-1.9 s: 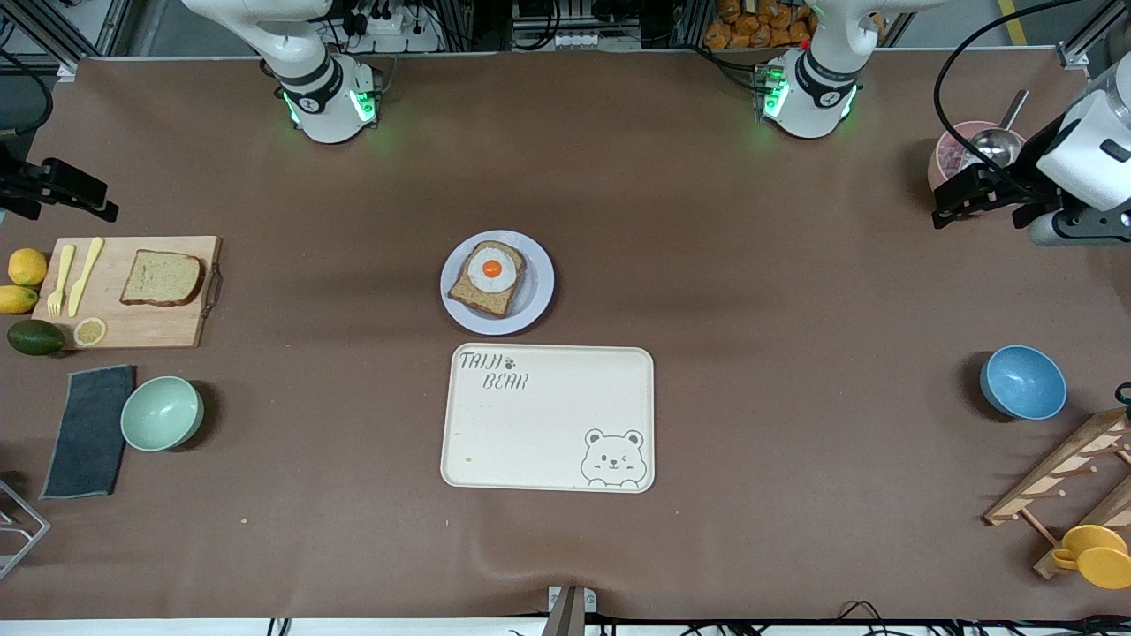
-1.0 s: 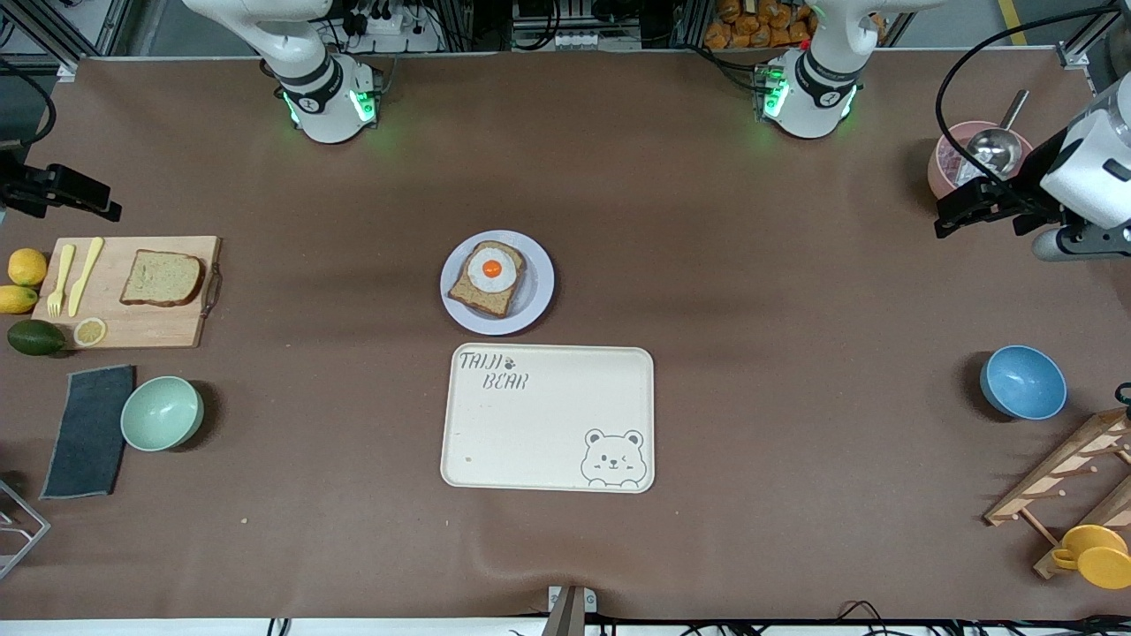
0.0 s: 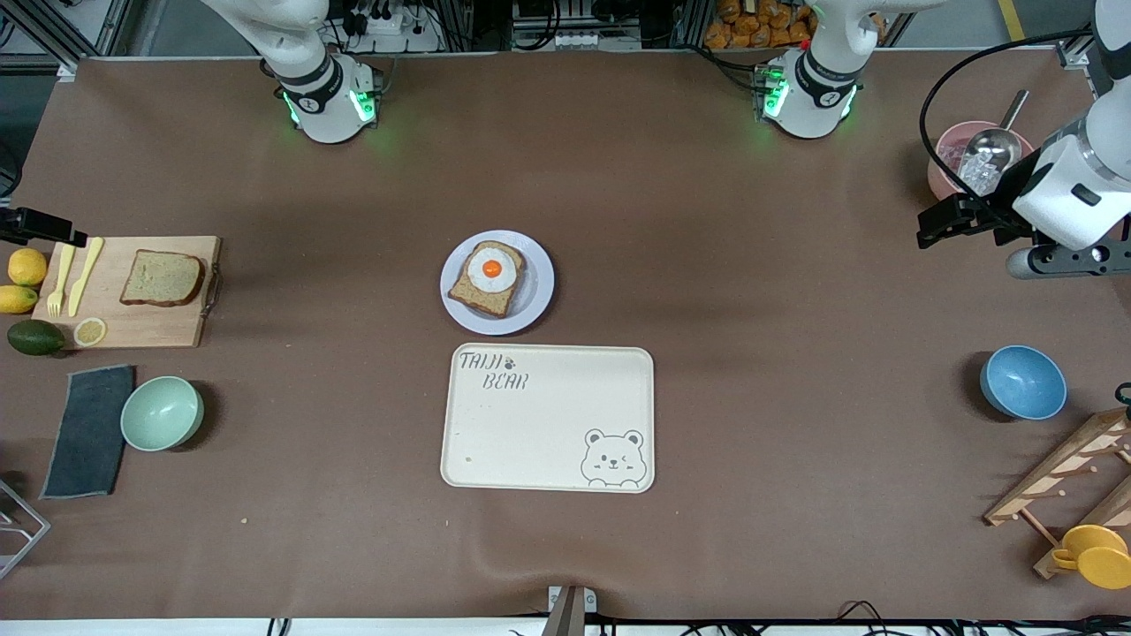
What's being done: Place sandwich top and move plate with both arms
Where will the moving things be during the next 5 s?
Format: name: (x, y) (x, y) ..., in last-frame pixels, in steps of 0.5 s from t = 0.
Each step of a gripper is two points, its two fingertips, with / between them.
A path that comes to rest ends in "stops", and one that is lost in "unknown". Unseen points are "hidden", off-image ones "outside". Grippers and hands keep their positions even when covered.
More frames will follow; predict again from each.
plain bread slice: (163, 277) (163, 277) (163, 277) (163, 277) (163, 277) (163, 277) (163, 278) (155, 281) (205, 288) (256, 294) (308, 300)
robot's left gripper: (922, 243)/(992, 239) (921, 243)/(991, 239) (919, 242)/(989, 239) (906, 240)/(975, 239) (892, 241)/(959, 242) stops
robot's right gripper: (26, 239)/(82, 241) (46, 257)/(92, 253) (74, 281)/(117, 278) (94, 279)/(133, 277) (108, 275)/(142, 273) (131, 273)/(139, 273) (132, 271)/(134, 271) (113, 272)/(115, 272) (132, 277)/(134, 276) (197, 306)/(199, 304) (274, 311)/(276, 308)

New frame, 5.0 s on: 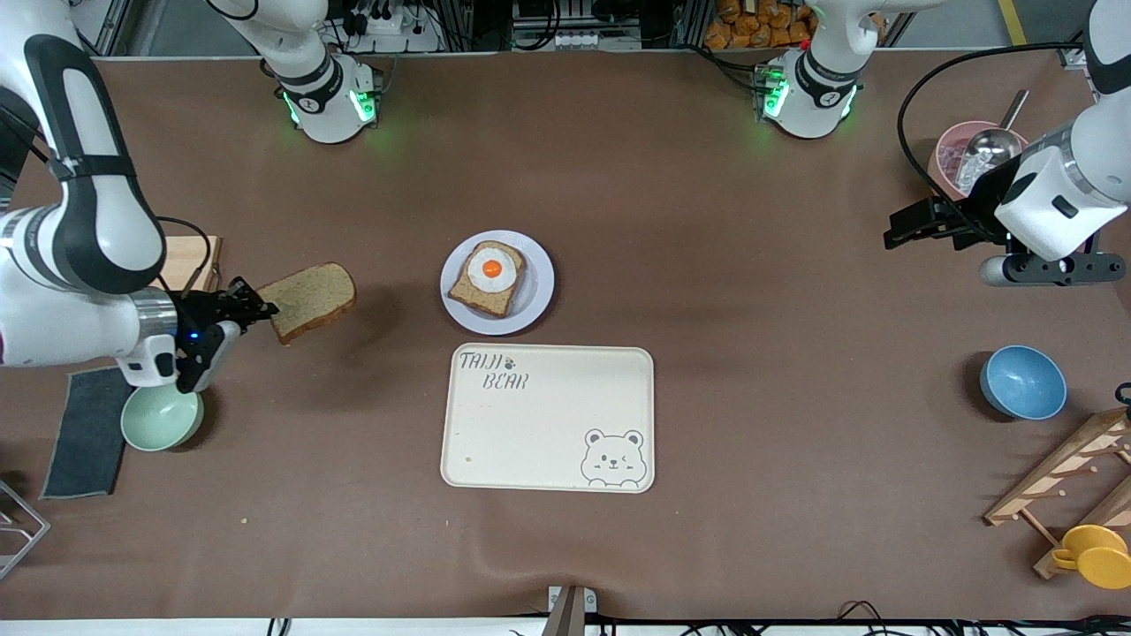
plain bread slice: (306, 300) (395, 280) (479, 237) (478, 251) (477, 264) (480, 269) stops
robot's left gripper: (888, 243)/(951, 243) (885, 243)/(948, 244) (887, 244)/(949, 244) (889, 245)/(951, 244) (889, 245)/(951, 245) (893, 245)/(956, 245) (895, 245)/(957, 245) (872, 241)/(928, 244) (743, 279)/(791, 289) (650, 298)/(691, 310) (605, 279)/(641, 288)
robot's right gripper: (273, 311)/(274, 308) (374, 299)/(375, 296) (460, 264)/(460, 261) (456, 283)/(456, 280) (455, 289)/(455, 286) (459, 294)/(459, 291) (462, 310)/(464, 287) (426, 330)/(444, 285) (245, 360)/(290, 328) (97, 323)/(163, 313) (25, 238)/(96, 242)

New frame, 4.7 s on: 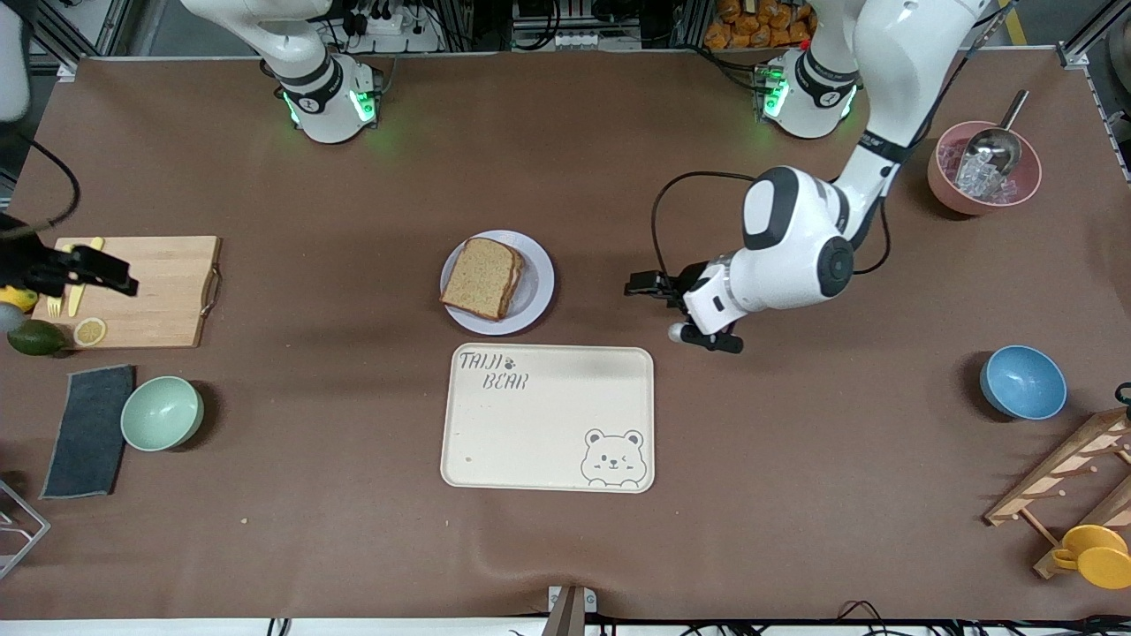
plain bread slice: (481, 277) (481, 277) (481, 277) (481, 277) (481, 277) (481, 277) (479, 278) (477, 280) (480, 295) (486, 293) (503, 300)
round lavender plate: (497, 283) (497, 283) (497, 283) (497, 283) (497, 283) (497, 283) (496, 283) (495, 283) (501, 295) (506, 293) (521, 300)
bread slice with egg topping: (488, 279) (488, 279) (488, 279) (488, 279) (488, 279) (488, 279) (487, 279) (486, 280) (491, 291) (496, 289) (511, 297)
robot's left gripper: (627, 291)/(666, 301) (599, 275)/(632, 285) (587, 286)/(609, 298) (570, 279)/(589, 292) (554, 280)/(568, 292) (536, 282)/(547, 292) (531, 287)/(538, 292) (536, 295)/(538, 295) (541, 304)/(541, 305) (550, 304)/(551, 305) (567, 303)/(567, 304)
robot's right gripper: (65, 292)/(133, 289) (16, 220)/(87, 224) (38, 205)/(110, 204) (24, 190)/(99, 189) (13, 187)/(89, 188) (13, 189)/(86, 200) (20, 189)/(91, 201) stops

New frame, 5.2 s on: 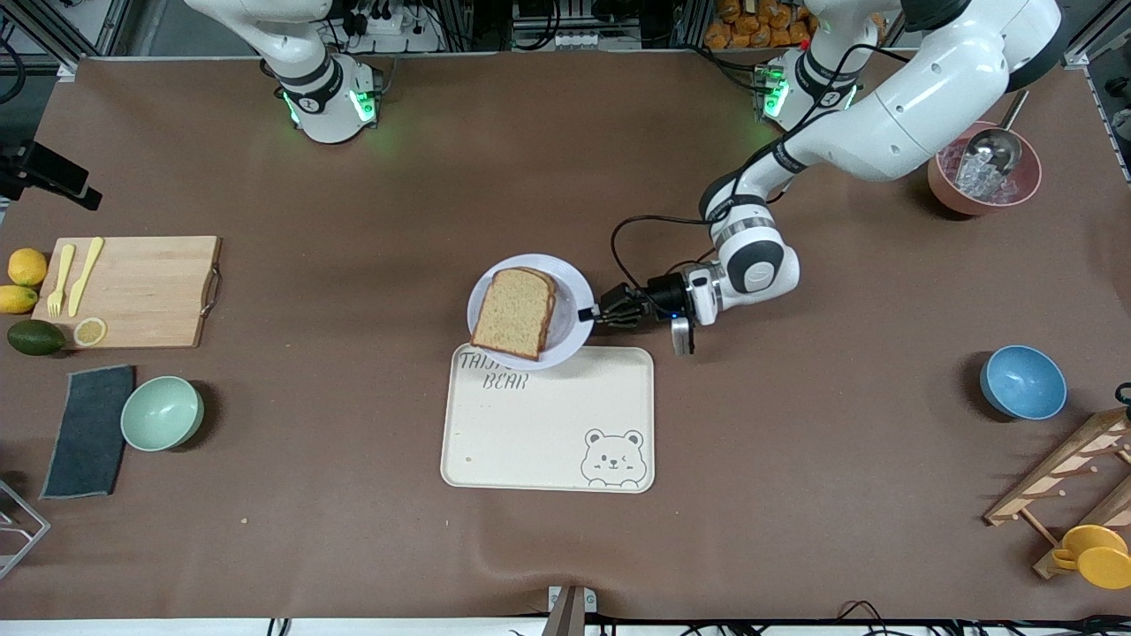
plain bread slice: (512, 313) (539, 358) (557, 395) (558, 406) (562, 406) stops
round lavender plate: (530, 313) (558, 355) (575, 389) (576, 399) stops
bread slice with egg topping: (520, 309) (546, 351) (564, 385) (565, 397) stops
robot's left gripper: (579, 318)/(580, 319) (610, 363)/(611, 364) (621, 397)/(621, 397) (623, 404)/(624, 404) (627, 404)/(628, 405) (641, 407)/(646, 410) (655, 411)/(660, 413) (700, 412)/(705, 414) (736, 413)/(742, 415) (778, 404)/(787, 407) (831, 377)/(845, 382)

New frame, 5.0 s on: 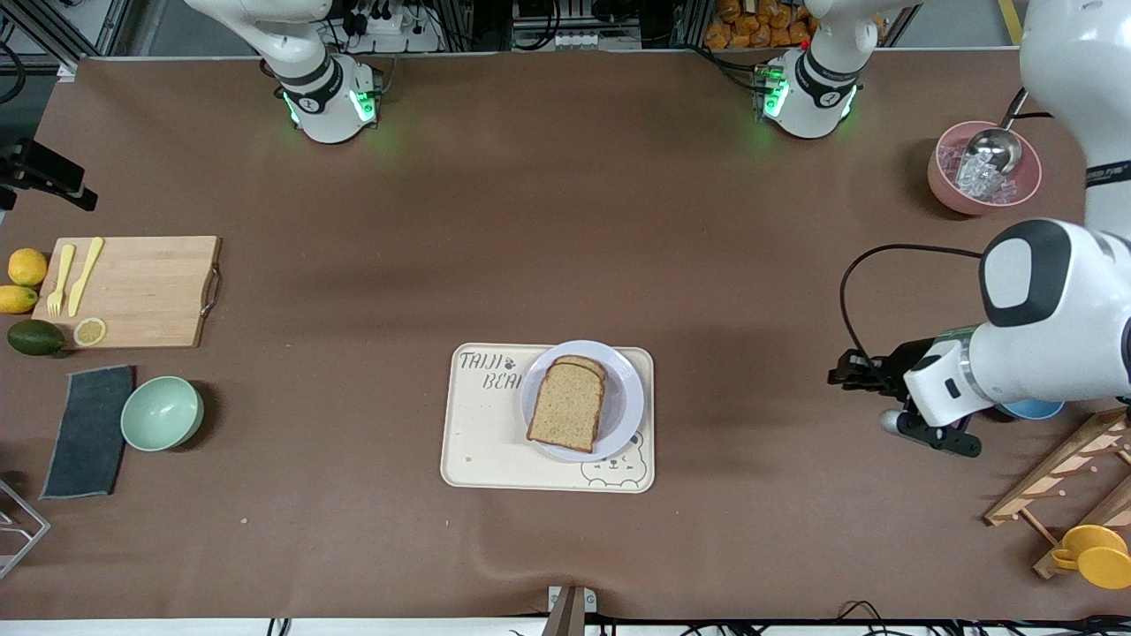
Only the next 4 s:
robot's left gripper: (829, 378)/(843, 383) (895, 344)/(917, 351) (924, 329)/(965, 341) (951, 304)/(1003, 315) (959, 277)/(1035, 291) (950, 254)/(1022, 263) (951, 239)/(1029, 245) (966, 236)/(1045, 239) (937, 234)/(1008, 230)

